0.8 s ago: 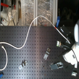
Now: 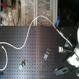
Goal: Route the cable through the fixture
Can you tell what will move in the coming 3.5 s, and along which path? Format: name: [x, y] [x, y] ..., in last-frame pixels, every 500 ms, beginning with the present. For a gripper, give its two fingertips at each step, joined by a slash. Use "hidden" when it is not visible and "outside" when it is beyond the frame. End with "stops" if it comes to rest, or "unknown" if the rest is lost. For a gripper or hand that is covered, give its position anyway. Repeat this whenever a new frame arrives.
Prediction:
robot's right gripper: [70, 47]/[71, 47] [66, 45]/[67, 44] [64, 45]/[64, 44] [65, 44]/[65, 43] [65, 44]/[65, 43] [63, 44]/[63, 43] [61, 43]/[61, 42] [59, 43]/[59, 42]

